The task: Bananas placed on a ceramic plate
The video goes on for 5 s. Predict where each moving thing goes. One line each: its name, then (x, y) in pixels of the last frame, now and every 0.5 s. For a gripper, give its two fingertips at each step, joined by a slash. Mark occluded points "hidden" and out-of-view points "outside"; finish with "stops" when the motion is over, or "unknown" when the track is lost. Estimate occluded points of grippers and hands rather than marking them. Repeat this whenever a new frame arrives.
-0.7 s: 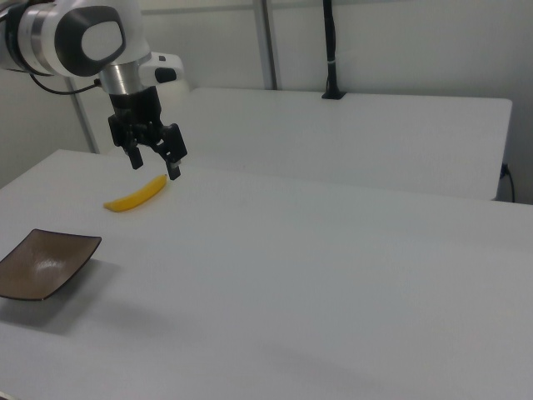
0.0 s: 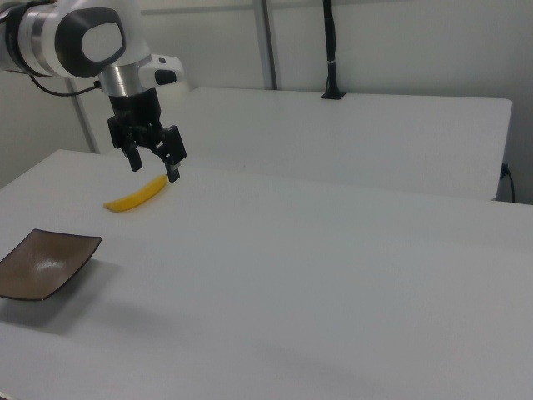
gripper: (173, 180)/(140, 170) (169, 180)/(137, 170) (161, 181)/(135, 168) (157, 183)/(134, 167) (158, 189)/(138, 173) (155, 198)/(135, 181) (155, 199)/(136, 181) (154, 204)/(135, 186) (154, 203)/(136, 189) (150, 201)/(142, 195) (150, 196)/(143, 190)

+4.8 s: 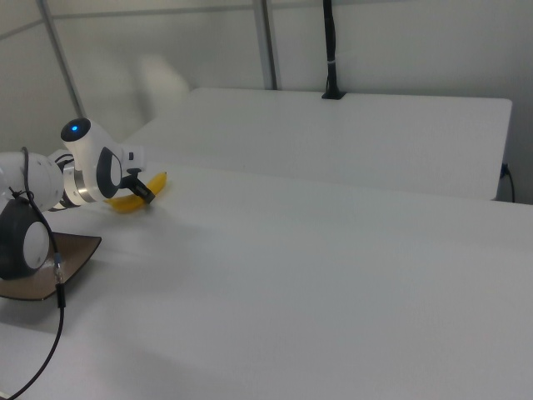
yellow banana: (138, 196) (131, 188) (124, 181) (106, 193) (78, 220) (51, 248) (43, 262) stops
gripper: (150, 200)/(143, 194) (152, 185)/(145, 178) (148, 178)/(141, 172) (119, 186)/(110, 182) (76, 208)/(65, 205) (57, 232)/(41, 228) (62, 230)/(32, 224) (83, 225)/(48, 222) (130, 201)/(94, 197) (167, 190)/(132, 183) (171, 191)/(137, 183)

